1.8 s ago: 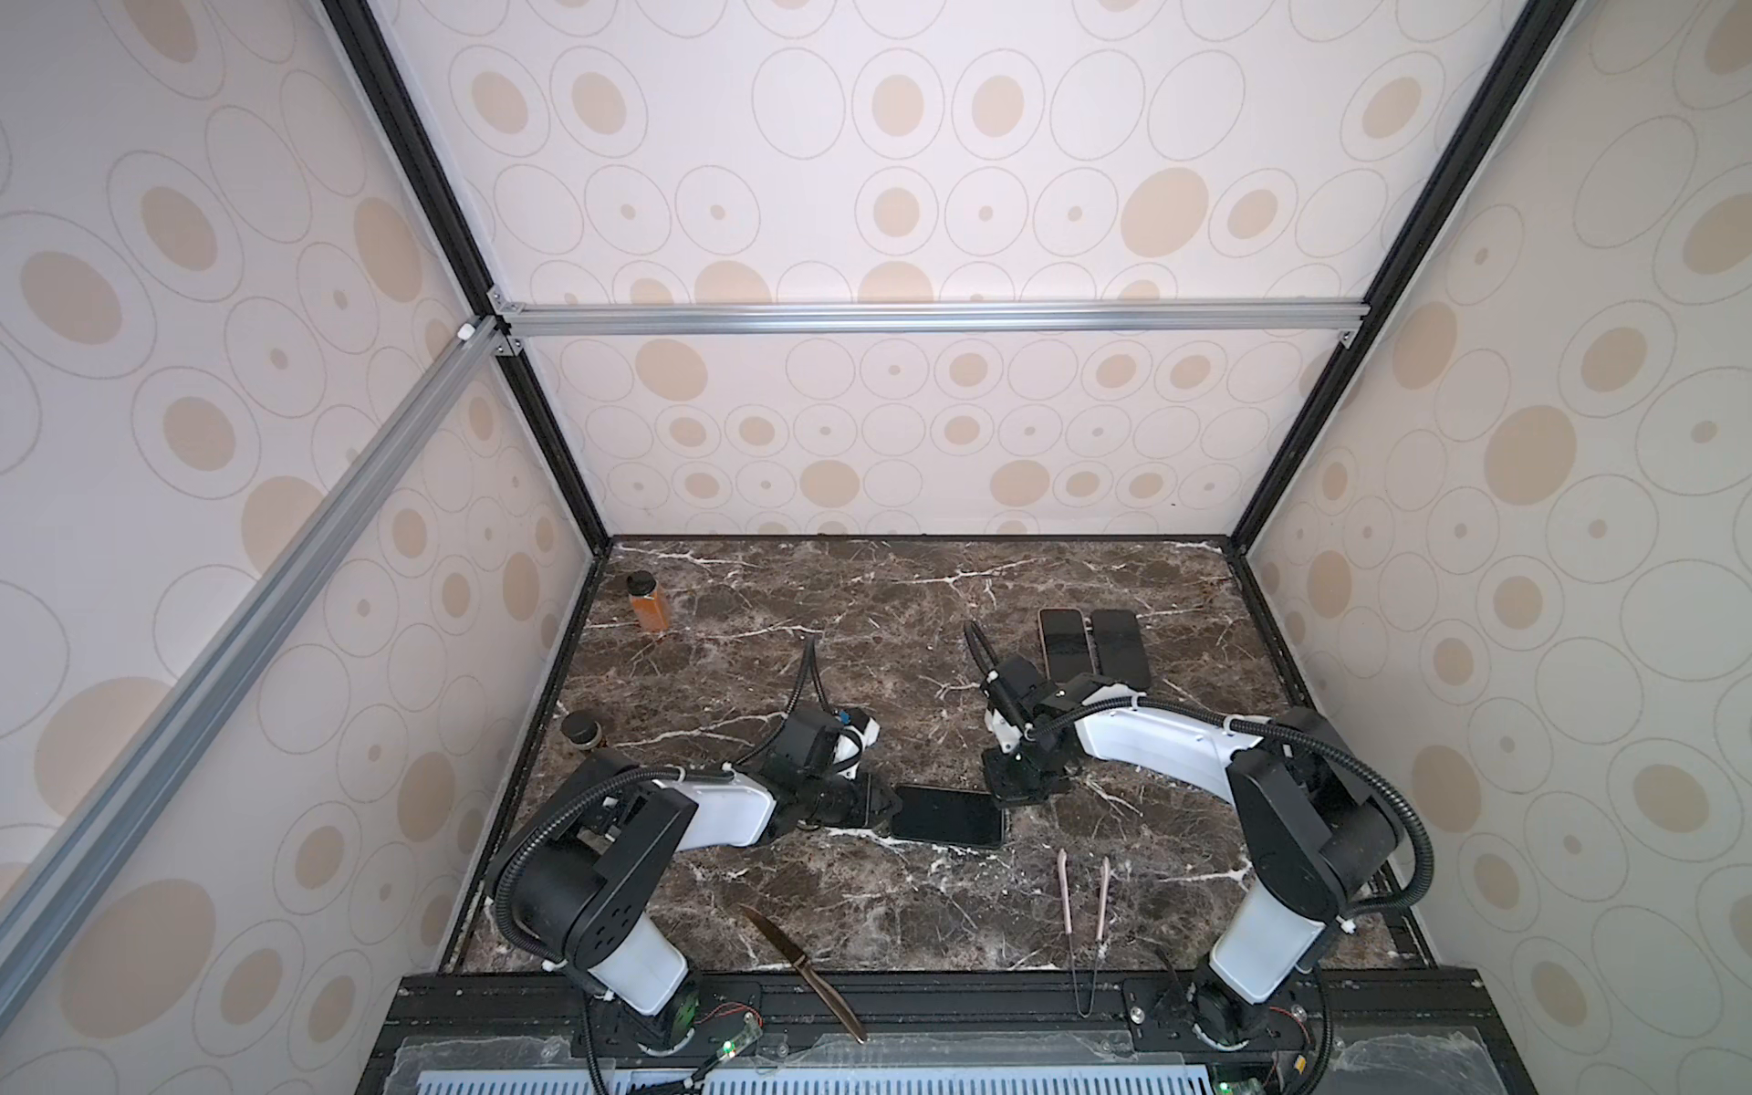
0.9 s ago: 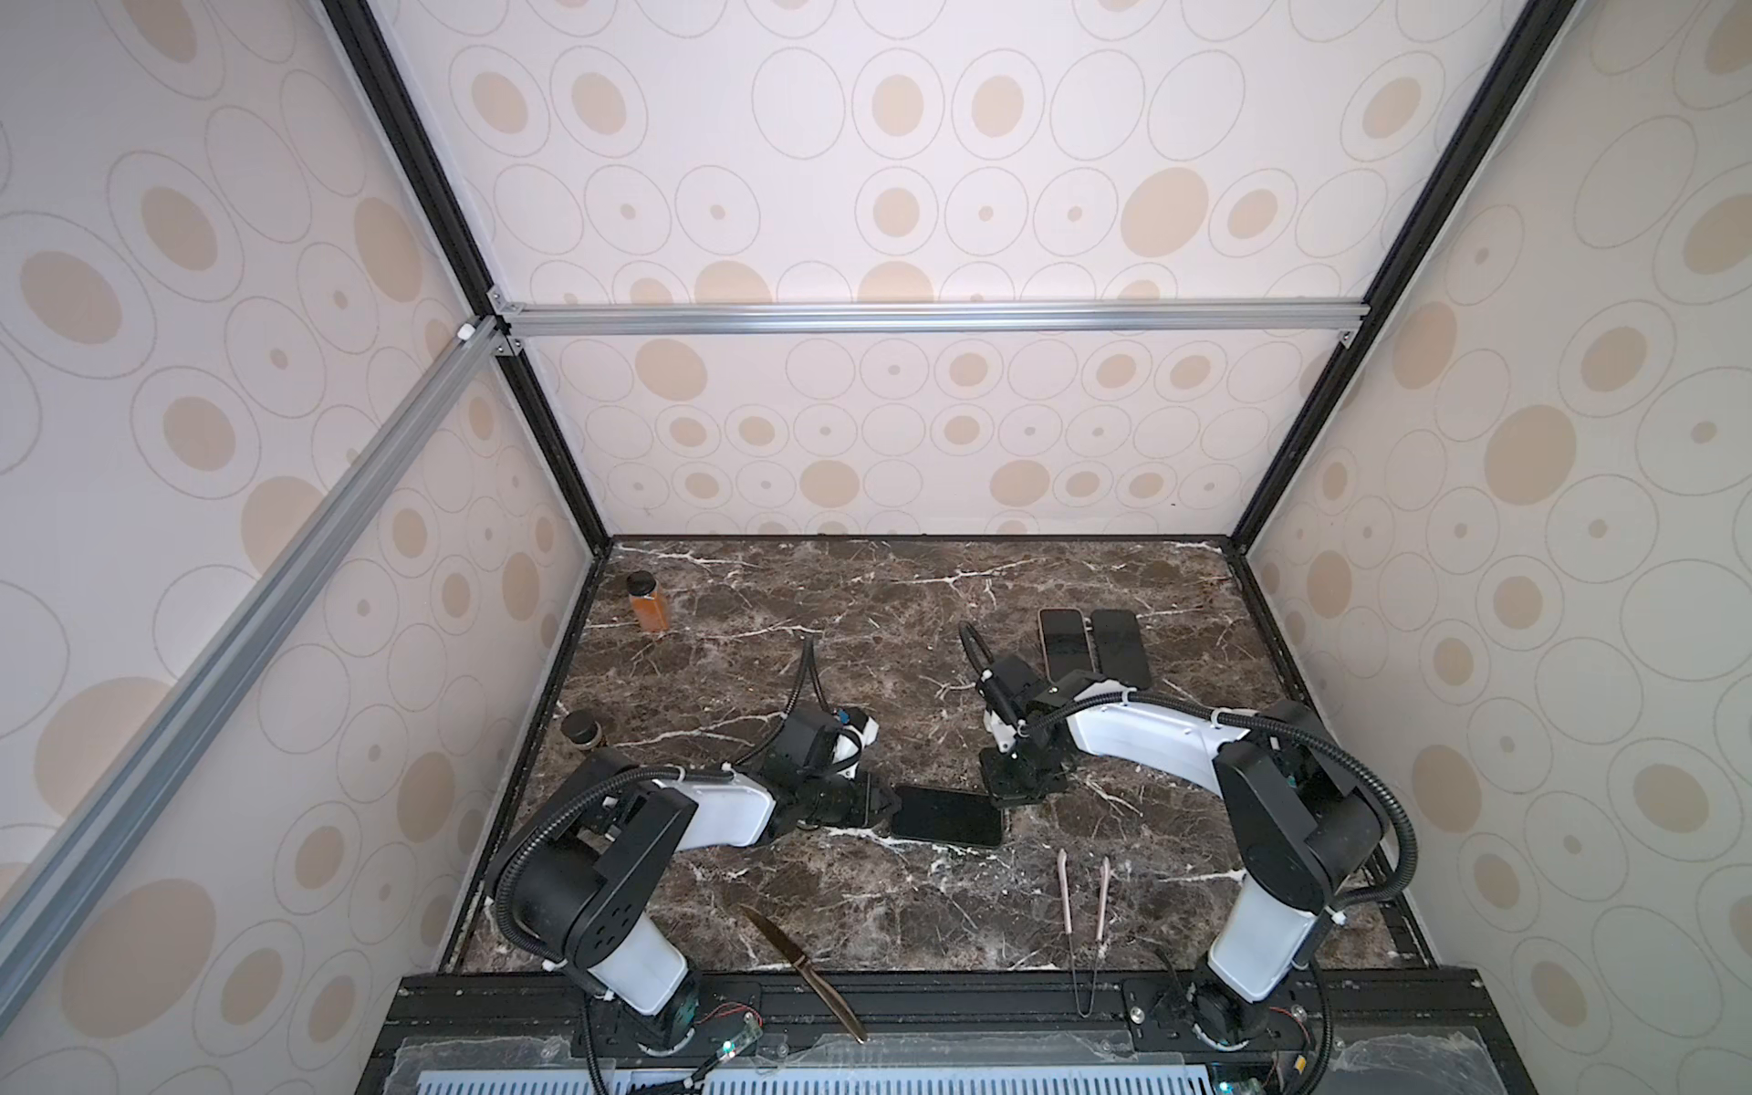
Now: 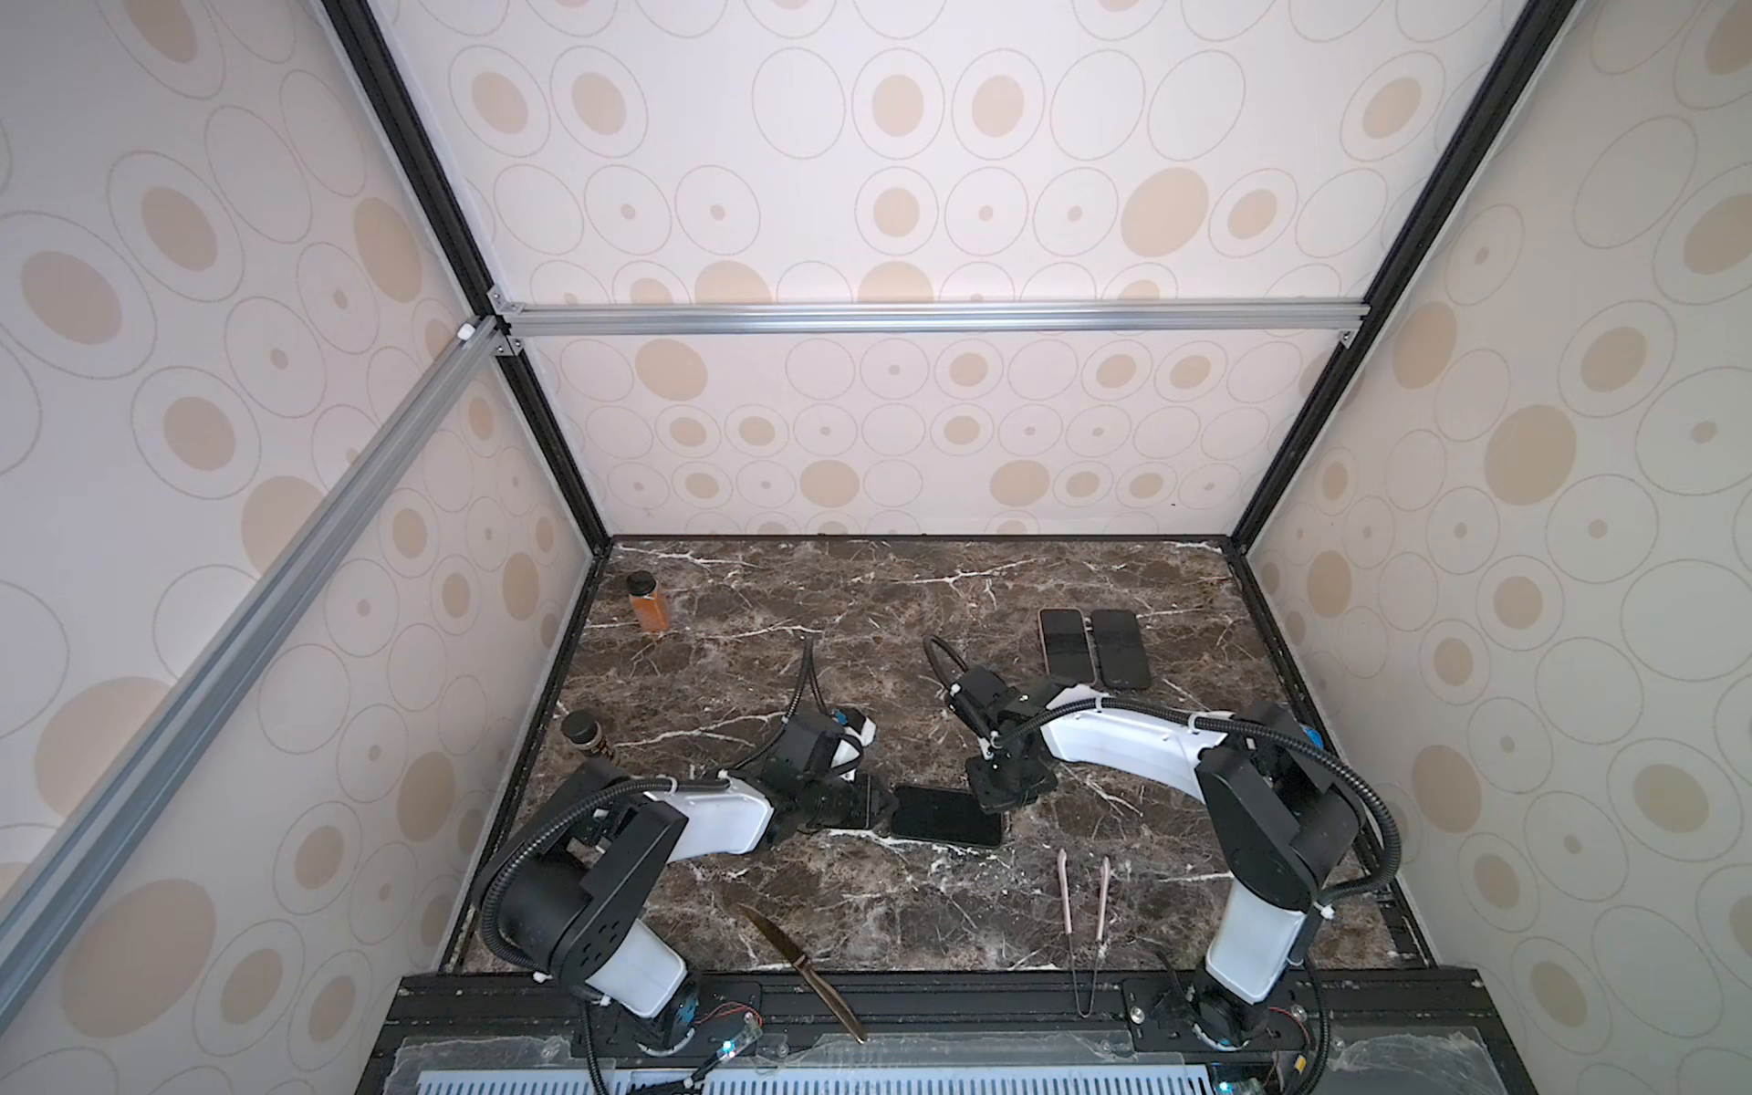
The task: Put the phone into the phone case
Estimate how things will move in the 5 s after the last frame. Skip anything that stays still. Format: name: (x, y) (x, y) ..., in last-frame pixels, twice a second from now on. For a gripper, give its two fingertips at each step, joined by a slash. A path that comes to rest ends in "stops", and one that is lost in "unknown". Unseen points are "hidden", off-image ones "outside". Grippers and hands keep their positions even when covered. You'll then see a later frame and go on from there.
black smartphone: (947, 816) (947, 816) (945, 802) (945, 802) (940, 809) (937, 810) (936, 810) (936, 810) (938, 810) (960, 780) (1013, 704)
dark phone case: (947, 819) (947, 819) (945, 803) (945, 802) (940, 809) (937, 810) (936, 810) (936, 810) (938, 810) (960, 780) (1013, 704)
left gripper: (895, 808)/(895, 797) (879, 813)/(879, 794) (865, 808)/(867, 778) (856, 805)/(859, 770) (850, 807)/(852, 767) (835, 803)/(840, 762) (820, 800)/(826, 759) stops
right gripper: (983, 808)/(980, 797) (980, 808)/(977, 797) (980, 810)/(973, 797) (976, 804)/(965, 788) (981, 813)/(961, 781) (966, 830)/(940, 792) (935, 842)/(953, 806) (919, 829)/(960, 800) (915, 825)/(961, 799) (936, 791)/(982, 770) (989, 707)/(1035, 695)

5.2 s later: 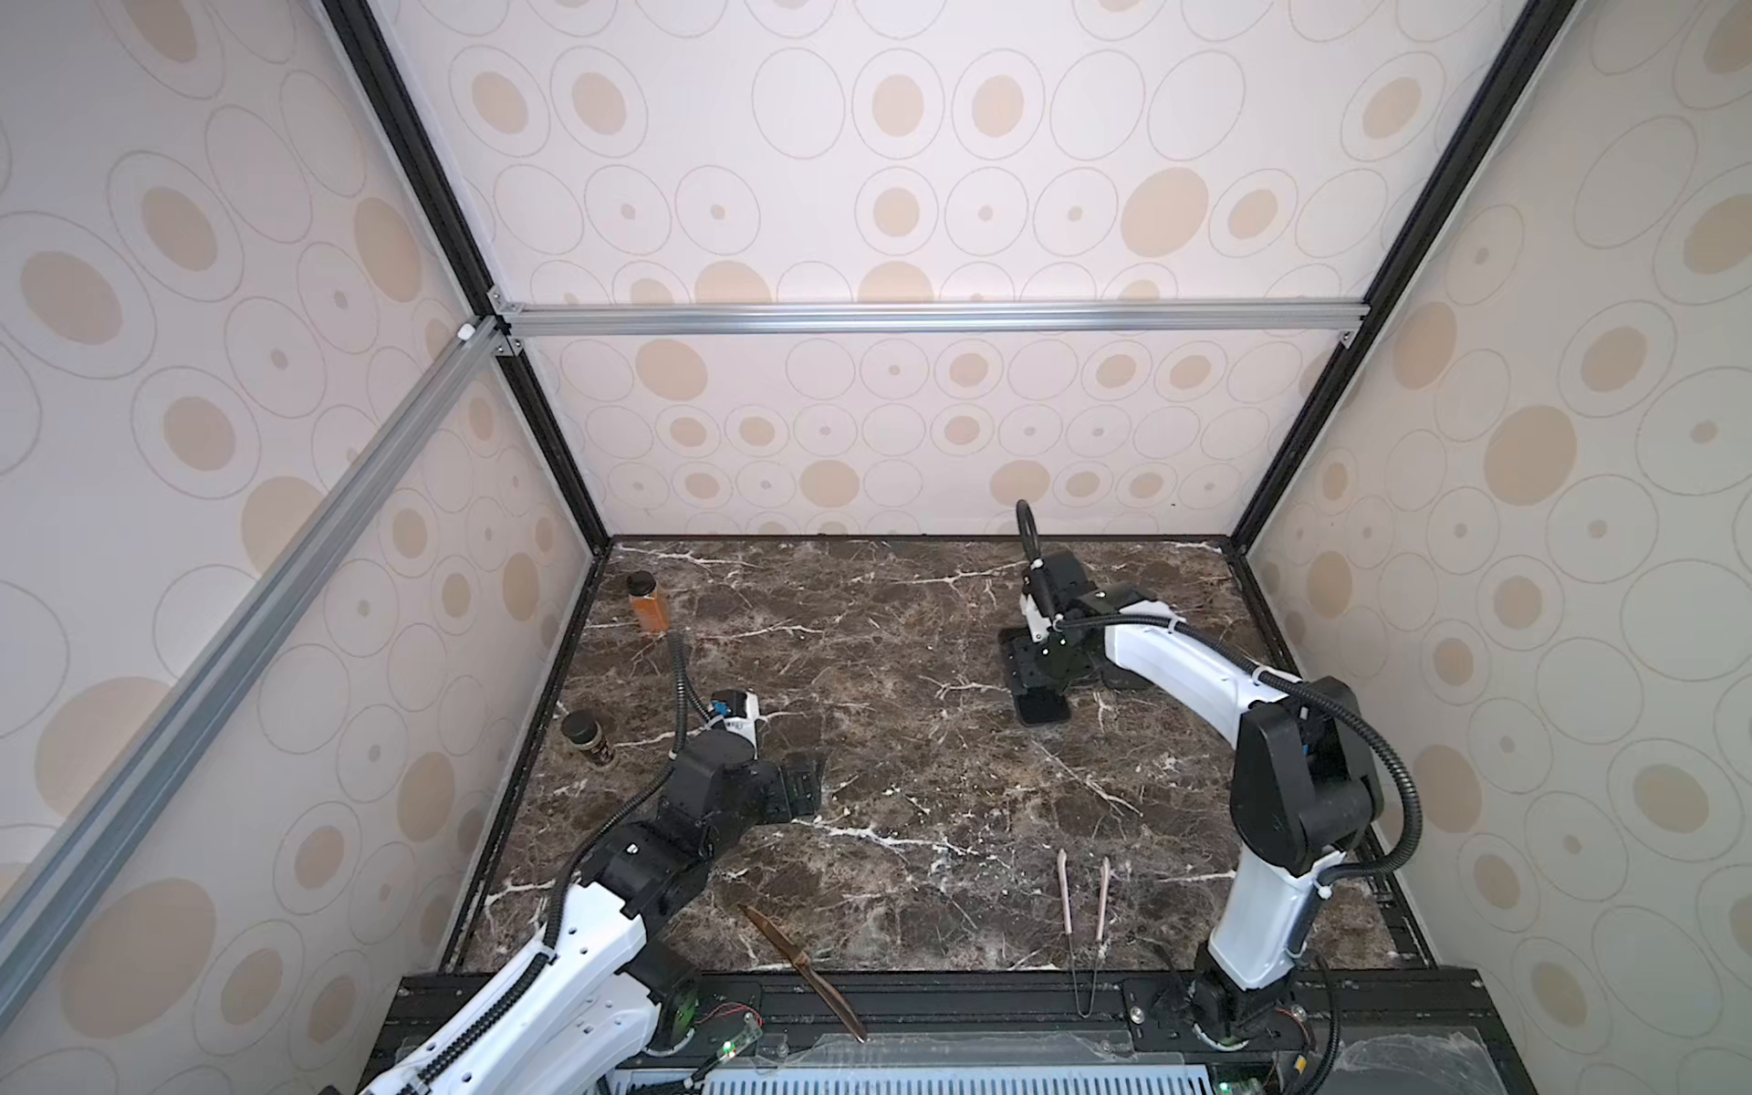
black smartphone: (1035, 673) (1119, 646) (1167, 633) stops
dark phone case: (1035, 673) (1119, 646) (1167, 633) stops
left gripper: (816, 805)/(821, 764) (818, 803)/(821, 762) (819, 797)/(821, 756) (816, 794)/(819, 753) (816, 794)/(819, 753) (816, 794)/(819, 753) (816, 794)/(819, 753) (817, 793)/(819, 752) (818, 791)/(819, 750) (808, 777)/(801, 738) (771, 745)/(740, 721)
right gripper: (1010, 673)/(1057, 665) (1094, 644)/(1145, 638) (1141, 631)/(1195, 627) (1149, 630)/(1203, 627) (1146, 637)/(1201, 635) (1144, 641)/(1199, 638) (1142, 643)/(1199, 640) (1142, 644)/(1200, 641) (1142, 646)/(1201, 643) (1144, 647)/(1199, 639) (1153, 667)/(1174, 631)

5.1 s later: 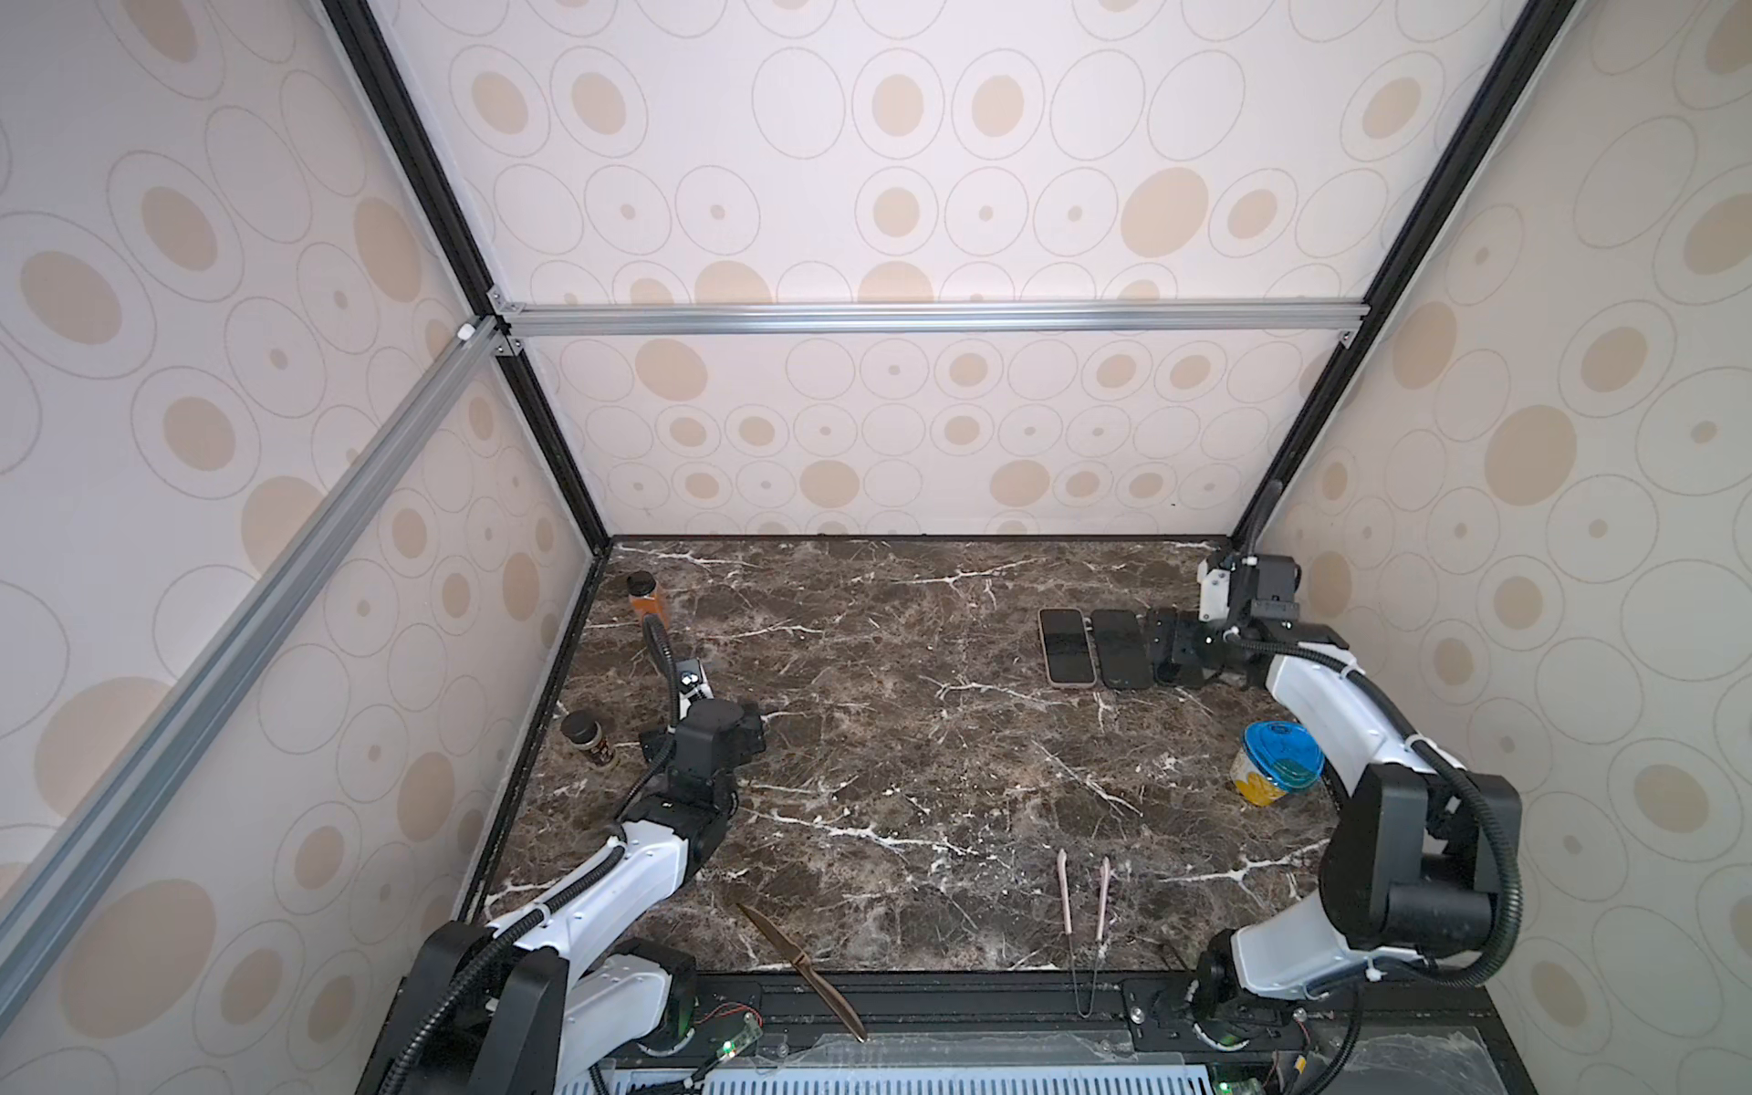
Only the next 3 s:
right gripper: (1155, 671)/(1169, 630) (1128, 721)/(1137, 684) (1124, 727)/(1133, 691) (1116, 728)/(1123, 691) (1106, 731)/(1111, 692) stops

